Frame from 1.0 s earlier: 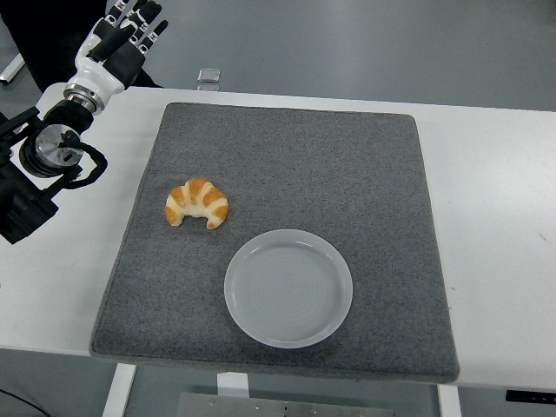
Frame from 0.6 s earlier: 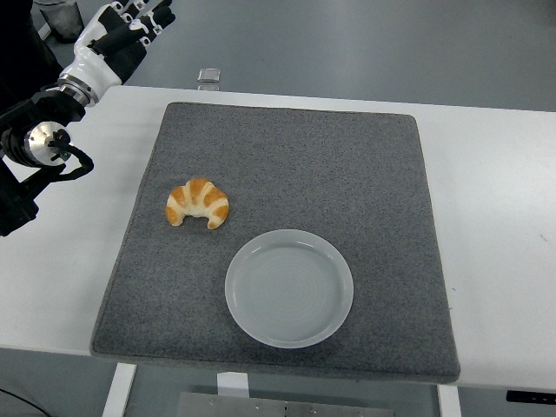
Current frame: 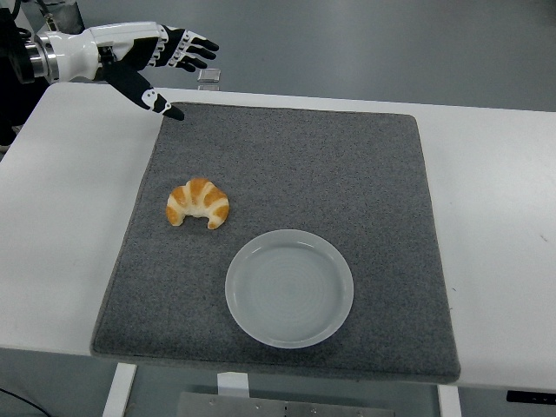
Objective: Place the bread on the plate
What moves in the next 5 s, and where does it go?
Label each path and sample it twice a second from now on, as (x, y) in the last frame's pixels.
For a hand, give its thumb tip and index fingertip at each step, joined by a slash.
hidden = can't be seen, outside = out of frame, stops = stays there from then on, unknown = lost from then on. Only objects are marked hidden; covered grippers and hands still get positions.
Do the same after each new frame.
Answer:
croissant: (197, 202) (197, 202) (197, 202) (197, 202) (196, 202) (193, 205) (193, 195) (208, 152) (243, 87) (298, 144) (288, 219)
black and white robot hand: (183, 118)/(218, 48) (161, 195)/(211, 144) (182, 208)/(227, 159) (186, 221)/(231, 175) (193, 226)/(232, 192) (199, 223)/(226, 203) (202, 211)/(225, 196) (218, 167)/(243, 152) (252, 105)/(285, 90) (303, 164)/(344, 154) (291, 237)/(329, 233)

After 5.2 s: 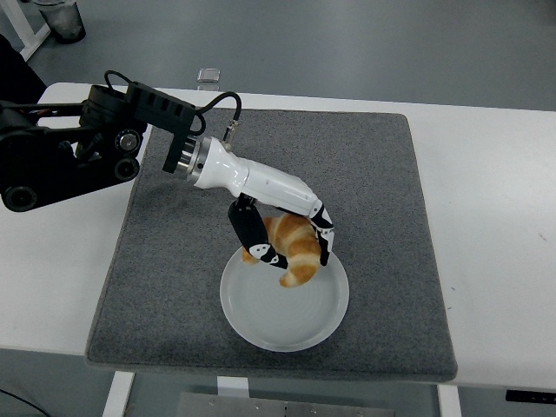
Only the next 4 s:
croissant: (284, 248) (268, 268) (259, 284) (262, 284) (268, 284) stops
black and white robot hand: (287, 265)/(323, 264) (270, 285)/(304, 287) (261, 300)/(293, 302) (264, 299)/(296, 301) (264, 299)/(340, 271) (285, 151)/(327, 93) (231, 38)/(225, 3) (179, 28)/(161, 7) (151, 39)/(138, 17)

